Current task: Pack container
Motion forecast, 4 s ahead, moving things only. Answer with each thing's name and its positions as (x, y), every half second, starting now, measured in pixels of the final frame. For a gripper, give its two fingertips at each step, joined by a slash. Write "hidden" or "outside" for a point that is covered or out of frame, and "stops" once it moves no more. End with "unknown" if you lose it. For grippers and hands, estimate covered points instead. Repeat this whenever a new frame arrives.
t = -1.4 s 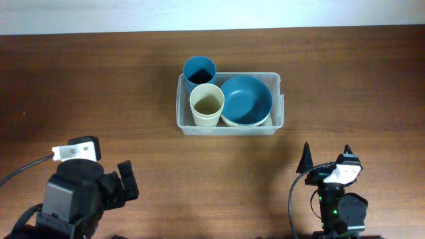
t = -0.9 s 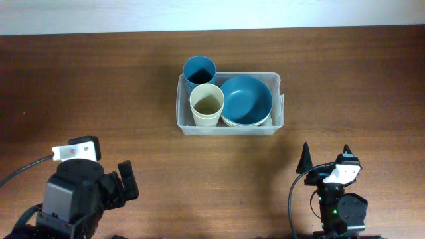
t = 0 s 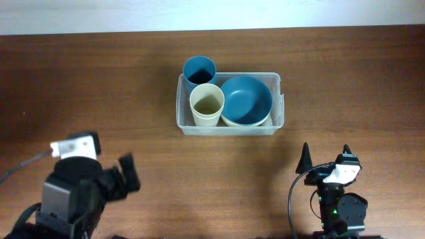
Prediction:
robot's left gripper: (86, 162)/(131, 153) (109, 122)/(148, 120) (114, 137)/(152, 142) (117, 145)/(154, 150) (120, 149)/(156, 154) stops

